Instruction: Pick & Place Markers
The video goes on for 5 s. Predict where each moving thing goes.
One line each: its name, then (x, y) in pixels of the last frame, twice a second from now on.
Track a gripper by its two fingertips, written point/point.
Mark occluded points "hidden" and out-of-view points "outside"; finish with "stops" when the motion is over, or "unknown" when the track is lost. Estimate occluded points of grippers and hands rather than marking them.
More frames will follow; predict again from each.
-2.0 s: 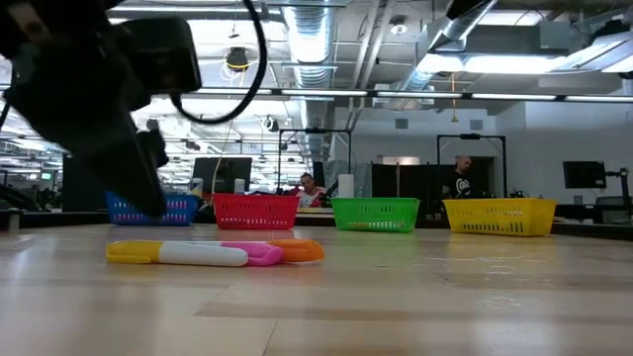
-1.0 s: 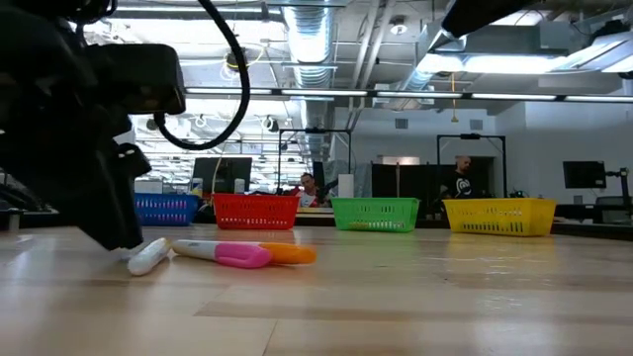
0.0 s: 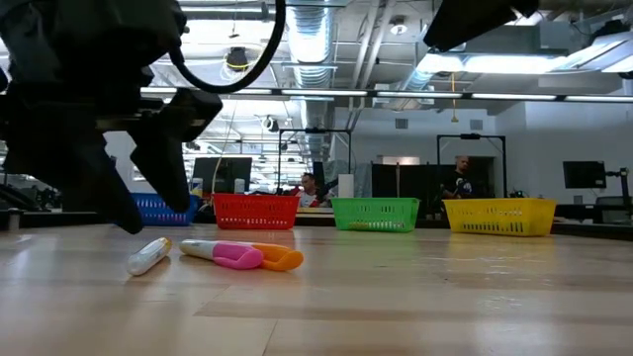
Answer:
white marker with yellow cap: (149, 256) (149, 256) (149, 256) (174, 225) (206, 187) (237, 148) (282, 60) hidden hidden hidden hidden
robot's left gripper: (186, 212)/(142, 226) (176, 231)/(126, 245) (172, 235)/(120, 245) (169, 244)/(117, 256) (126, 256)/(108, 257) (200, 180)/(191, 178) outside outside outside outside outside
robot's right gripper: (427, 46)/(438, 50) (414, 50)/(428, 55) (413, 51)/(427, 56) (413, 50)/(427, 56) (408, 45)/(422, 53) (397, 33)/(411, 42) outside/(382, 4) outside outside outside outside

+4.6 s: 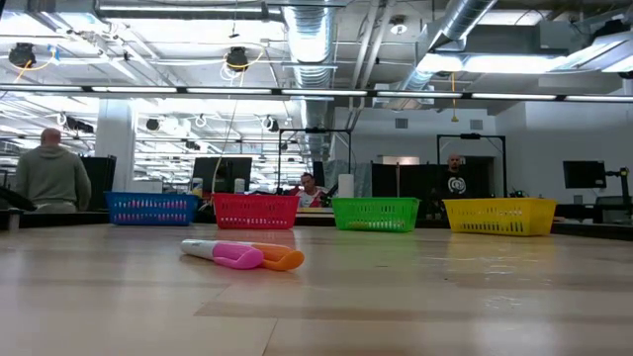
white marker with yellow cap: hidden hidden hidden (330, 53) (369, 121) (382, 193) (378, 215) (374, 223) stops
robot's left gripper: outside outside outside outside (215, 28)/(214, 11) (218, 39)/(220, 26) (219, 40)/(221, 30) (201, 104)/(200, 95) (242, 122)/(240, 112) (250, 154)/(240, 141) (205, 221)/(183, 216)
robot's right gripper: outside outside outside (319, 35)/(320, 37) (362, 116)/(364, 116) (373, 187)/(376, 186) (371, 178)/(385, 175) (302, 86)/(322, 97) (318, 24)/(338, 40) outside outside

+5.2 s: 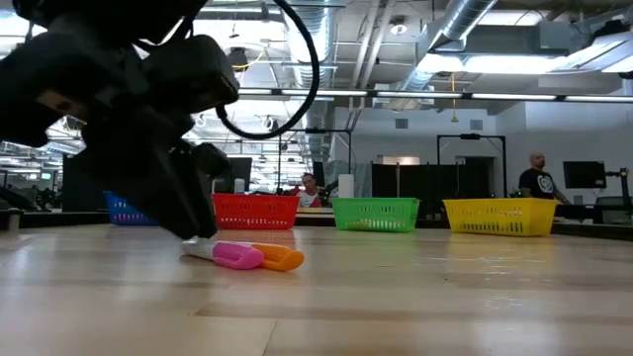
white marker with pink cap: (222, 253) (214, 253) (205, 216) (242, 23) hidden hidden hidden hidden hidden hidden (302, 26)
robot's left gripper: (208, 237)/(187, 234) (195, 257)/(173, 256) (151, 262)/(145, 261) (211, 44)/(206, 36) outside outside outside outside outside outside outside
robot's right gripper: outside outside outside outside outside outside outside outside outside outside (294, 8)/(295, 12)

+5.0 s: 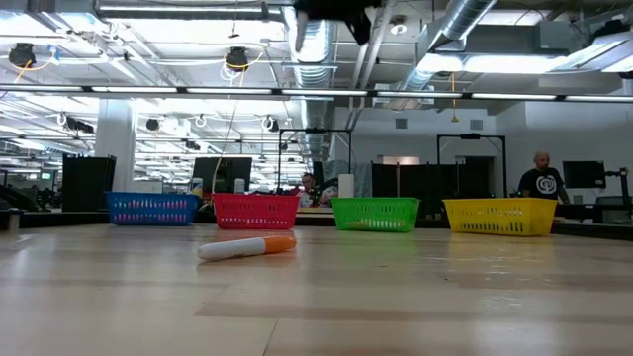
white marker with pink cap: (302, 26) (321, 70) (355, 126) (389, 181) (385, 198) (382, 216) (381, 222) stops
white marker with orange cap: (246, 247) (246, 247) (246, 247) (246, 247) (246, 247) (246, 247) (246, 247) (246, 247) (246, 246) (245, 240) (243, 233)
robot's left gripper: outside outside outside outside outside (260, 57)/(264, 41) (281, 122)/(289, 101) (268, 179)/(281, 163) (260, 247)/(275, 242) (266, 267)/(277, 267) (286, 231)/(289, 231)
robot's right gripper: (294, 8)/(295, 12) (314, 60)/(315, 62) (353, 109)/(354, 111) (379, 175)/(380, 175) (384, 189)/(389, 190) (373, 108)/(382, 114) (389, 4)/(394, 22) outside outside outside (385, 13)/(392, 27)

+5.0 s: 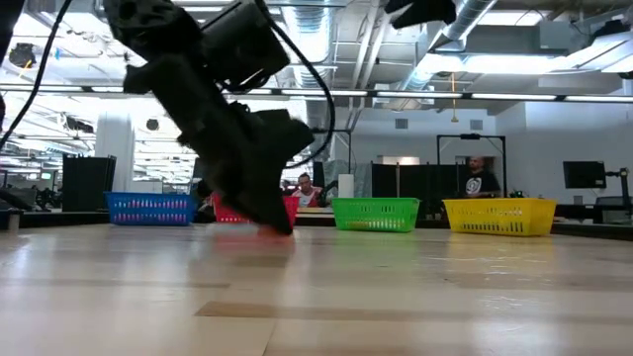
white marker with orange cap: (243, 233) hidden hidden hidden hidden hidden hidden hidden (83, 183) hidden hidden
robot's left gripper: (286, 231)/(289, 231) (308, 52)/(310, 49) outside (218, 53)/(218, 51) (39, 94)/(15, 68) outside outside outside (141, 160)/(141, 160) (248, 26)/(249, 24) outside
robot's right gripper: (385, 13)/(392, 27) (375, 16)/(381, 31) (309, 27)/(315, 47) (320, 41)/(326, 59) (331, 52)/(335, 67) (334, 54)/(337, 68) (332, 51)/(335, 65) (330, 43)/(332, 59) (313, 12)/(316, 32) outside outside

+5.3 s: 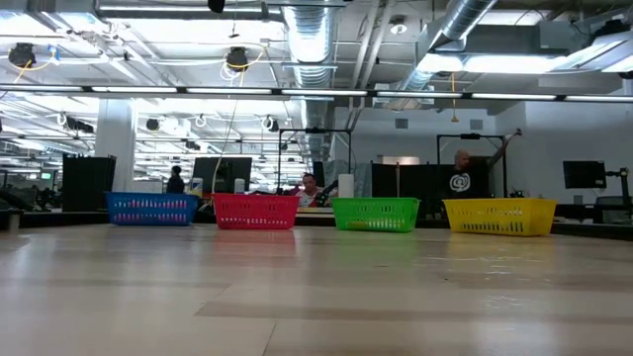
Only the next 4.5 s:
white marker with orange cap: hidden hidden hidden hidden hidden hidden hidden (333, 65) (358, 150) (377, 191)
robot's left gripper: outside outside outside outside outside outside outside (277, 17)/(276, 0) (248, 33)/(247, 17) (239, 49)/(237, 34)
robot's right gripper: outside outside outside outside outside outside outside (314, 28)/(315, 30) (351, 146)/(352, 147) (363, 191)/(365, 192)

